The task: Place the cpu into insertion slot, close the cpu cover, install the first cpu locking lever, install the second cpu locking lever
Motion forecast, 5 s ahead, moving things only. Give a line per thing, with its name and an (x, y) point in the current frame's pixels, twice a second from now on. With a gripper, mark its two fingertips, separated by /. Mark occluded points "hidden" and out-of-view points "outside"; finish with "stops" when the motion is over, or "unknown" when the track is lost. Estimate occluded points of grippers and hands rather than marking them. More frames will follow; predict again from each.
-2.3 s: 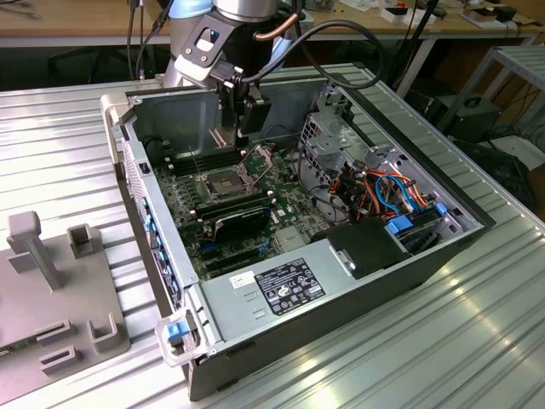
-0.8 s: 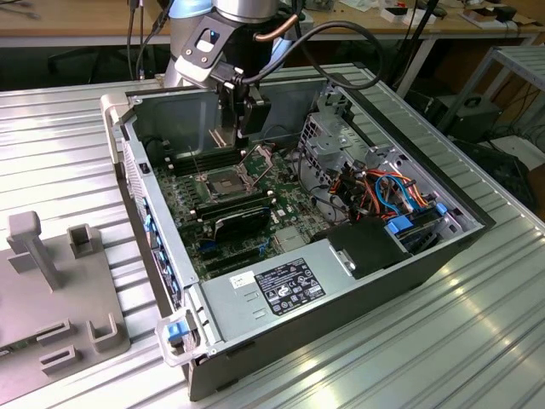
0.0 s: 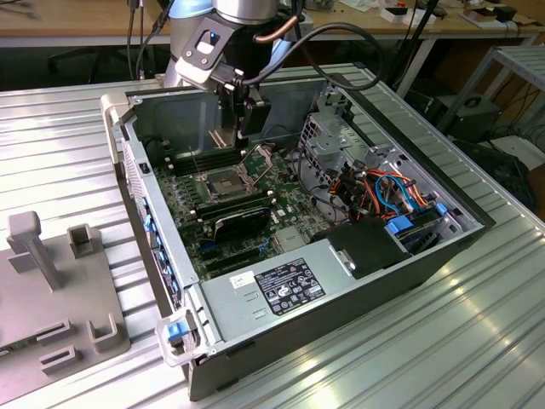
square silver CPU: (227, 137) (227, 138) (227, 138) (227, 138) (227, 139) (226, 140) (225, 141) (226, 144) (226, 149) (226, 155) (224, 160)
gripper: (240, 147)/(229, 129) (241, 147)/(229, 129) (241, 148)/(228, 129) (241, 148)/(228, 129) (241, 148)/(228, 130) (240, 148)/(228, 130) (238, 149)/(226, 131) (239, 151)/(227, 134) (238, 156)/(227, 139) (237, 162)/(226, 145) (236, 166)/(225, 149)

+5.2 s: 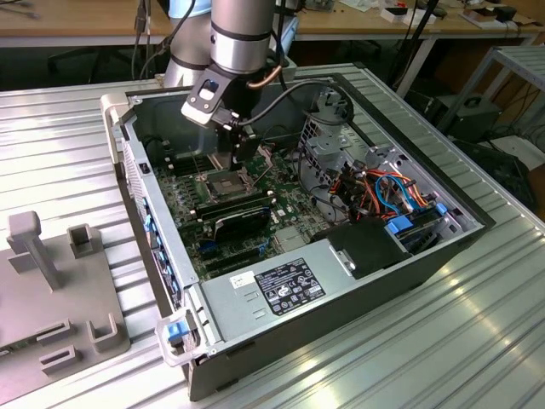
square silver CPU: (224, 162) (223, 165) (223, 167) (223, 168) (223, 168) (223, 169) (224, 171) (225, 174) stops
gripper: (235, 167)/(225, 151) (234, 171)/(224, 154) (234, 173)/(223, 157) (234, 173)/(223, 157) (234, 174)/(223, 157) (234, 174)/(223, 157) (233, 177)/(223, 161) (234, 179)/(225, 163) (235, 182)/(227, 165) stops

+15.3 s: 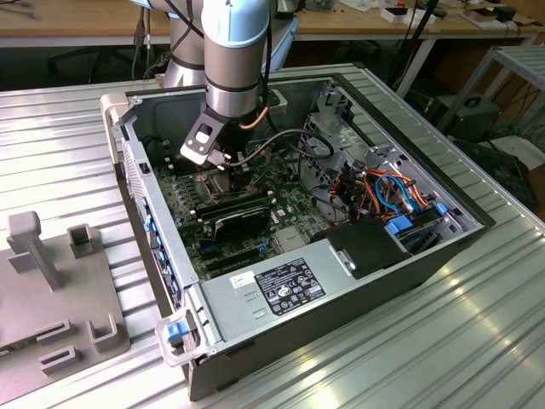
gripper: (234, 189)/(225, 172) (234, 189)/(225, 172) (234, 189)/(225, 172) (235, 189)/(225, 172) (235, 190)/(225, 171) (235, 190)/(225, 170) (236, 189)/(225, 169) (236, 187)/(225, 168) stops

